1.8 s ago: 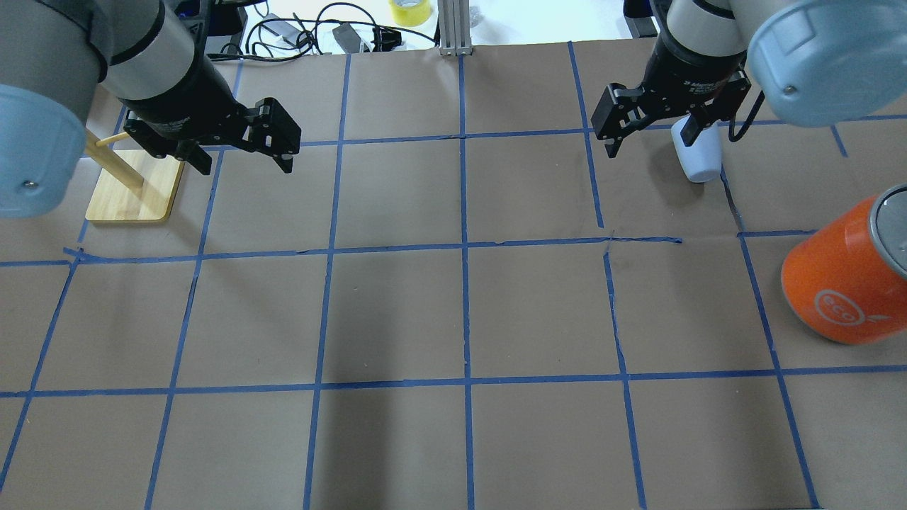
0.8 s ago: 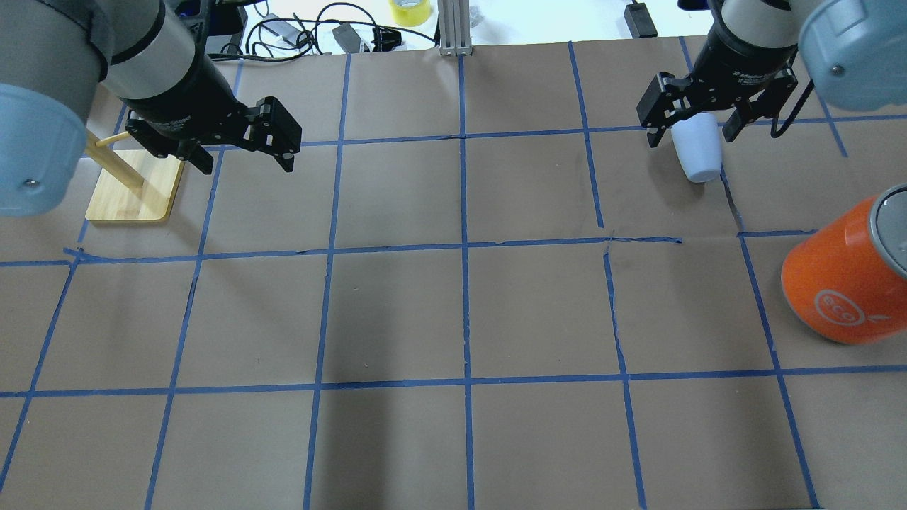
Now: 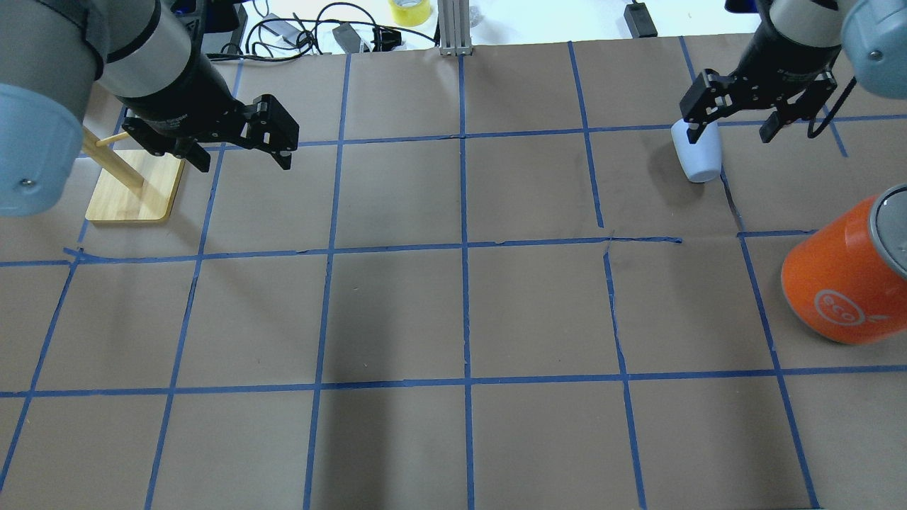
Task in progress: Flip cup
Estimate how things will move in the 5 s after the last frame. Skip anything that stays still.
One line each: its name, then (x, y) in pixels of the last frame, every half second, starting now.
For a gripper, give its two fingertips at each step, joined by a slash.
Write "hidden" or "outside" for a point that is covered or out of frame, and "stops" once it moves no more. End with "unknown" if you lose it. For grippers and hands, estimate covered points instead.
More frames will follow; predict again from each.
pale blue cup: (697, 149) (697, 149) (697, 149) (697, 149) (697, 149) (698, 149) (699, 146) (686, 134) (589, 130) (508, 153) (432, 183)
robot's right gripper: (692, 137)/(760, 136) (712, 135)/(776, 134) (699, 122)/(757, 120) (682, 133)/(734, 132) (672, 145)/(721, 144) (677, 151)/(725, 149) (680, 151)/(719, 149) (659, 132)/(700, 126) (553, 148)/(589, 127) (466, 181)/(487, 146) (438, 209)/(440, 170)

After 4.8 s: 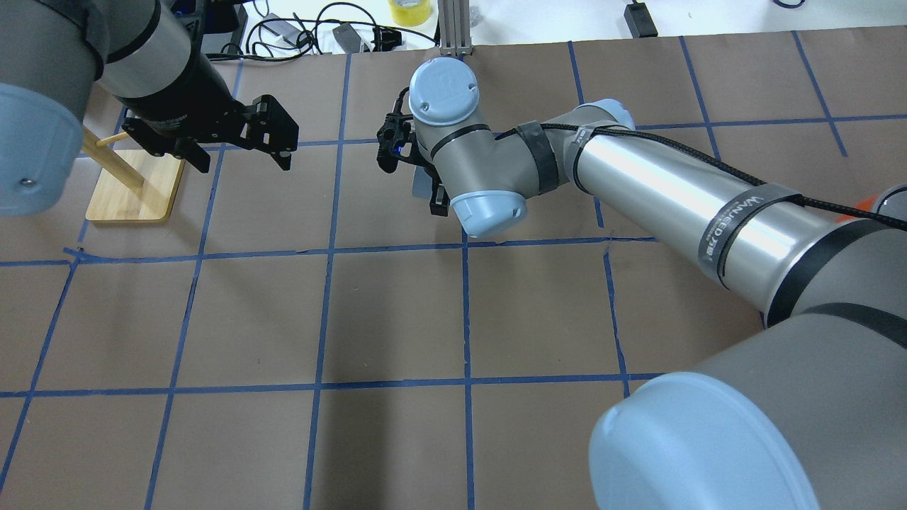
pale blue cup: (435, 178) (425, 192) (415, 206) (404, 219) stops
robot's left gripper: (211, 166)/(284, 163) (211, 166)/(284, 163) (210, 167)/(284, 163) (209, 167)/(283, 164) (216, 172)/(289, 168) (213, 182)/(287, 178) (212, 188)/(280, 174) (267, 195)/(321, 179) (318, 211)/(360, 198) (359, 215)/(392, 198) (387, 215)/(411, 194)
robot's right gripper: (444, 203)/(452, 164) (421, 223)/(419, 185) (414, 235)/(410, 198) (411, 239)/(408, 202) (401, 233)/(399, 190) (406, 209)/(408, 161) (500, 136)/(527, 90) (569, 127)/(621, 103) (600, 129)/(669, 126) stops

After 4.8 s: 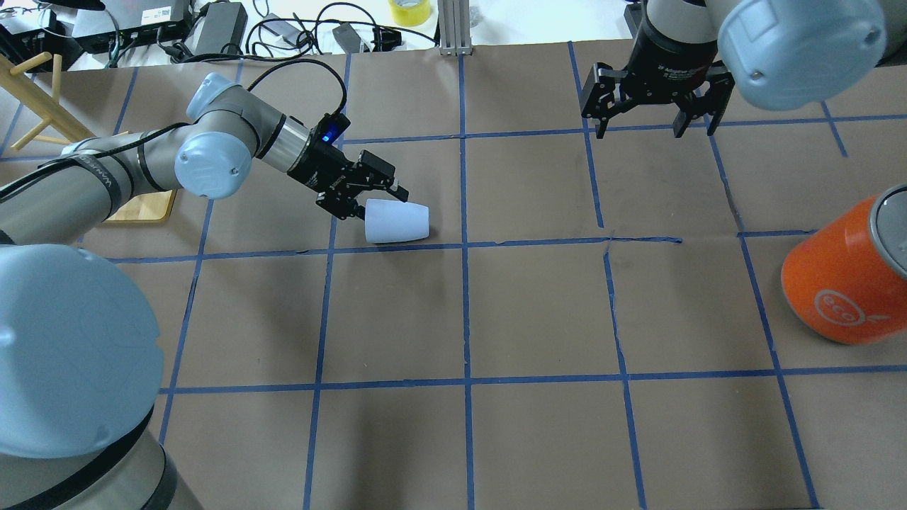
pale blue cup: (397, 222) (404, 216) (391, 203) (340, 179) (290, 157) (263, 156) (265, 167) stops
robot's left gripper: (378, 218)/(406, 196) (404, 201)/(411, 194) (404, 188)/(405, 187) (366, 165)/(368, 163) (303, 145)/(305, 145) (275, 150)/(278, 150) (273, 161)/(277, 162) (251, 130)/(293, 139) (235, 101)/(296, 116) (227, 137)/(298, 145) (219, 155)/(292, 164)

